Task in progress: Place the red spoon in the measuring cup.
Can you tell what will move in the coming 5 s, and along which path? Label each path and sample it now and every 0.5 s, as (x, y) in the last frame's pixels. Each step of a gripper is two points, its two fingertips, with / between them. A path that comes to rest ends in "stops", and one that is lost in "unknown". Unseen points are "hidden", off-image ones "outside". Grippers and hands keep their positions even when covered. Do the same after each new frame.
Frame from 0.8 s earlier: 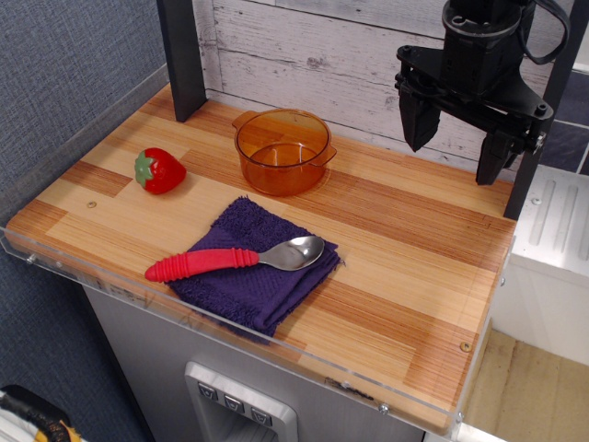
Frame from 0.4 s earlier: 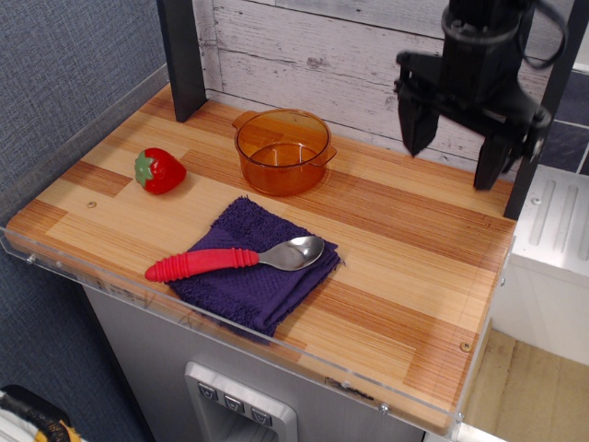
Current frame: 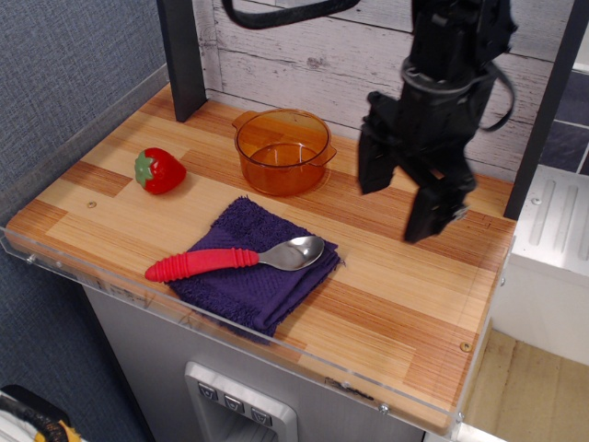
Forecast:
red-handled metal spoon: (237, 258) (237, 258) (237, 258) (237, 258) (240, 261) (239, 254) (226, 217) (213, 180) (200, 143) (218, 144) (234, 148)
black robot gripper: (368, 192)/(413, 241) (279, 214)/(302, 267) (189, 224)/(199, 277) (178, 237)/(192, 288) (193, 264)/(202, 286) (193, 260)/(203, 282) (181, 222)/(194, 243) (168, 184)/(184, 204) (156, 146)/(175, 165) (175, 141)/(199, 162) (188, 134)/(219, 162)

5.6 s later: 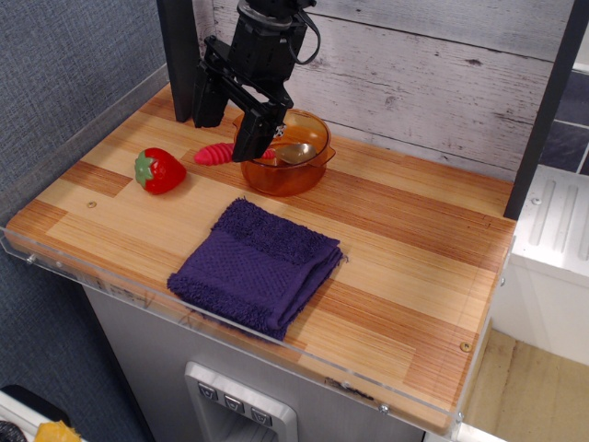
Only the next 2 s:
black robot gripper: (204, 126)/(244, 161) (240, 138)/(282, 175) (276, 150)/(321, 188) (292, 142)/(344, 185) (294, 122)/(357, 172)

